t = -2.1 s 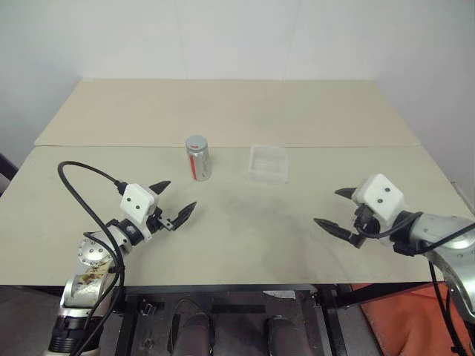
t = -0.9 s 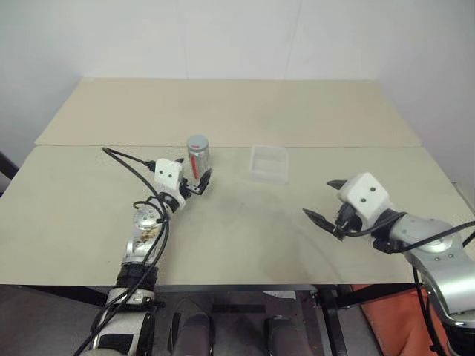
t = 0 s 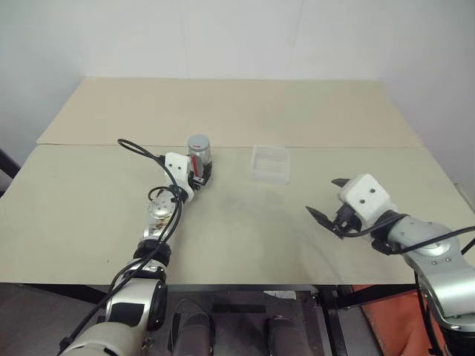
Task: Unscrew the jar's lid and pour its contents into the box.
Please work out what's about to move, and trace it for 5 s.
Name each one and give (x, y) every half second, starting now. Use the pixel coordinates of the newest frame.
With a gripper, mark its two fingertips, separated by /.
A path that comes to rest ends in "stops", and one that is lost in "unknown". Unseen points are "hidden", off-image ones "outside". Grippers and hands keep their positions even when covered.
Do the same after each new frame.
silver can-shaped jar: (201, 159) (208, 162) (233, 179) (250, 179) (250, 179) (249, 179) (254, 189) (259, 200) (259, 201) (259, 191) (258, 181)
grey lid with red mark: (198, 142) (206, 145) (233, 162) (252, 162) (251, 162) (251, 162) (256, 174) (261, 186) (260, 187) (260, 176) (260, 165)
left gripper: (189, 154)/(212, 161) (198, 157)/(216, 162) (225, 173)/(241, 181) (242, 172)/(256, 185) (242, 172)/(256, 186) (242, 172)/(256, 186) (248, 181)/(262, 198) (254, 191)/(268, 210) (254, 191)/(268, 210) (253, 182)/(268, 198) (251, 172)/(267, 186)
right gripper: (305, 206)/(331, 181) (296, 198)/(322, 174) (255, 171)/(283, 153) (237, 164)/(266, 148) (237, 165)/(261, 151) (237, 166)/(257, 153) (246, 183)/(255, 163) (255, 200)/(252, 174) (255, 201)/(253, 174) (248, 188)/(262, 162) (242, 174)/(270, 151)

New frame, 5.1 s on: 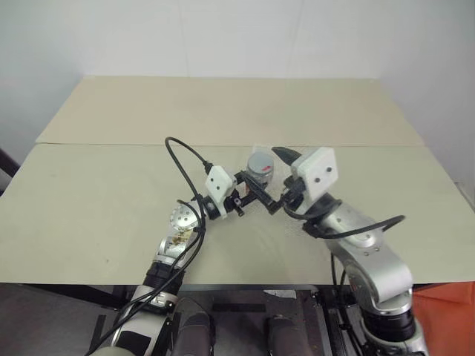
silver can-shaped jar: (258, 179) (256, 178) (252, 179) (252, 180) (252, 189) (255, 200) (258, 202) (259, 199) (257, 196) (254, 195) (249, 194)
grey lid with red mark: (260, 162) (258, 162) (255, 163) (255, 165) (254, 174) (255, 186) (259, 188) (260, 185) (259, 183) (256, 181) (251, 179)
left gripper: (251, 171)/(267, 183) (248, 171)/(264, 184) (244, 172)/(259, 185) (245, 174)/(259, 188) (245, 181)/(260, 197) (249, 192)/(264, 209) (252, 194)/(267, 212) (253, 192)/(267, 208) (250, 190)/(265, 205) (247, 188)/(261, 204) (242, 186)/(257, 201)
right gripper: (240, 171)/(272, 148) (237, 168)/(268, 149) (235, 166)/(265, 150) (237, 166)/(259, 152) (238, 182)/(251, 161) (246, 202)/(243, 174) (253, 208)/(243, 174) (250, 194)/(259, 157) (237, 184)/(261, 152) (231, 181)/(259, 156) (234, 183)/(262, 159)

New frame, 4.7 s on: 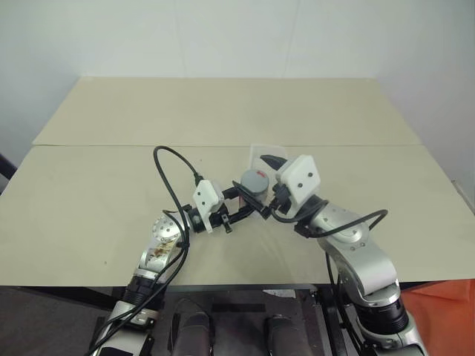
silver can-shaped jar: (253, 195) (247, 193) (241, 190) (245, 192) (246, 194) (240, 191) (238, 191) (238, 191) (243, 192) stops
grey lid with red mark: (255, 181) (248, 178) (242, 176) (246, 178) (247, 179) (241, 177) (239, 176) (239, 176) (244, 178) (246, 181) (248, 171)
left gripper: (246, 188)/(260, 203) (240, 186)/(254, 200) (234, 184)/(248, 197) (237, 186)/(252, 200) (239, 187)/(253, 202) (234, 185)/(248, 198) (232, 185)/(247, 195) (232, 185)/(247, 196) (237, 186)/(250, 201) stops
right gripper: (232, 180)/(260, 156) (236, 186)/(263, 161) (240, 191)/(267, 165) (229, 183)/(255, 157) (226, 180)/(251, 155) (236, 183)/(262, 160) (244, 180)/(271, 157) (247, 173)/(275, 150) (227, 192)/(252, 167) (229, 188)/(252, 163) (230, 175)/(252, 156)

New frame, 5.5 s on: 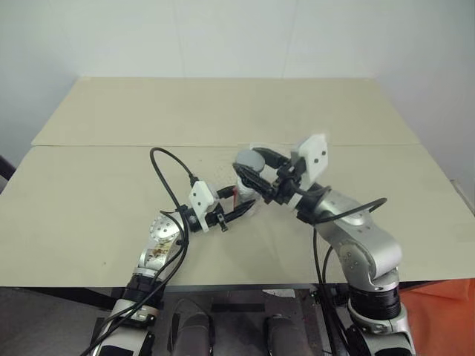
silver can-shaped jar: (247, 194) (245, 189) (241, 185) (242, 173) (251, 136) (253, 123) (252, 129) (249, 136) (248, 139) (258, 113) (266, 117)
grey lid with red mark: (250, 161) (295, 175) (306, 210) (307, 211) (310, 211) stops
left gripper: (240, 186)/(255, 200) (237, 182)/(253, 195) (234, 179)/(249, 191) (235, 167)/(249, 180) (246, 124)/(252, 144) (257, 115)/(254, 130) (253, 120)/(253, 136) (245, 126)/(252, 144) (239, 132)/(252, 148) (261, 106)/(259, 119) (277, 113)/(262, 119)
right gripper: (232, 163)/(252, 148) (279, 175)/(300, 165) (295, 208)/(312, 199) (296, 210)/(315, 198) (297, 187)/(321, 175) (301, 183)/(329, 170) (301, 181)/(332, 170) (298, 178)/(331, 169) (292, 180)/(324, 169) (293, 184)/(325, 172) (295, 185)/(328, 175)

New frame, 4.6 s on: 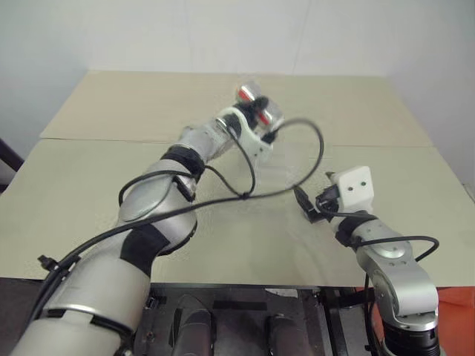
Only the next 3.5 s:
silver can-shaped jar: (260, 106) (268, 119) (249, 119) (233, 148) (233, 154) (230, 151) (232, 152) (227, 156)
left gripper: (266, 99)/(260, 112) (279, 116)/(263, 121) (238, 111)/(252, 128) (223, 144)/(241, 148) (221, 151)/(241, 157) (209, 155)/(232, 163) (165, 174)/(189, 194) (168, 196)/(179, 227)
right gripper: (293, 185)/(325, 173) (295, 185)/(329, 175) (296, 185)/(330, 175) (289, 190)/(319, 177) (289, 189)/(320, 177) (289, 190)/(321, 177) (298, 194)/(328, 178) (330, 228)/(352, 198)

